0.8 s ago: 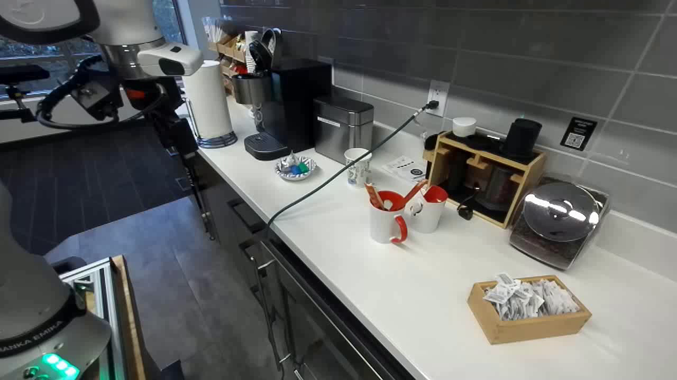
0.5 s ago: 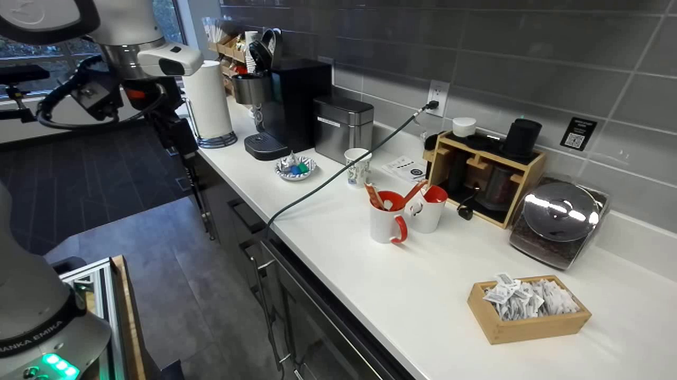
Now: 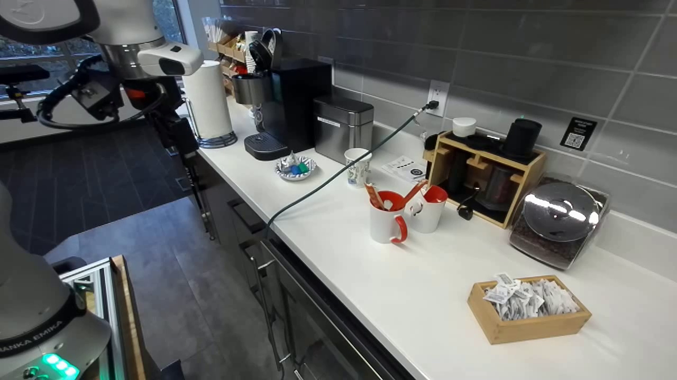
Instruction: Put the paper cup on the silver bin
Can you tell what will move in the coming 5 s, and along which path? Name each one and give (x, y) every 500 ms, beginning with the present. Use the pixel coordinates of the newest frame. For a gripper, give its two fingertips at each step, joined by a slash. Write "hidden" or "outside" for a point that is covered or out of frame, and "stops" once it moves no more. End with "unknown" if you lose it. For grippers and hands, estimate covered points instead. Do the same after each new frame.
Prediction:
gripper: (194, 166)/(173, 149) (246, 136)/(224, 121) (276, 134)/(255, 121) (287, 151)/(268, 138) (291, 150)/(273, 137) (326, 152)/(309, 144) (344, 140)/(325, 139) (354, 147)/(335, 146) (358, 150)/(339, 149) (355, 161)/(344, 159) (345, 155)/(344, 155)

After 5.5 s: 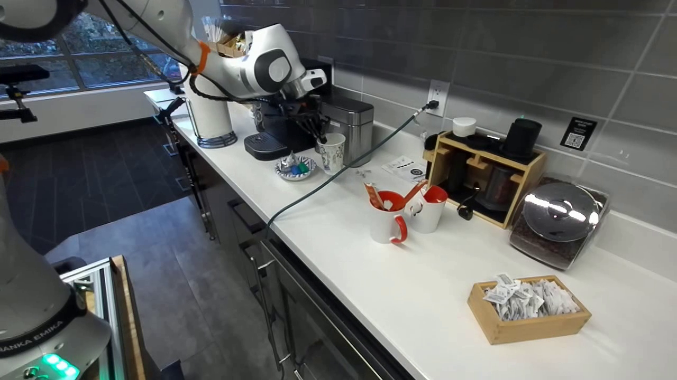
patterned paper cup: (332, 153) (314, 132) (314, 107) (320, 90) (327, 78) (333, 73) (335, 80) stops
gripper: (325, 143)/(324, 143) (300, 119)/(300, 119) (304, 105)/(303, 105) (303, 76)/(303, 76) (302, 75)/(302, 75) (323, 72)/(322, 72) (324, 78)/(323, 79) (332, 74)/(320, 82) (333, 58)/(313, 71) (338, 46)/(317, 57) (345, 60)/(323, 71)

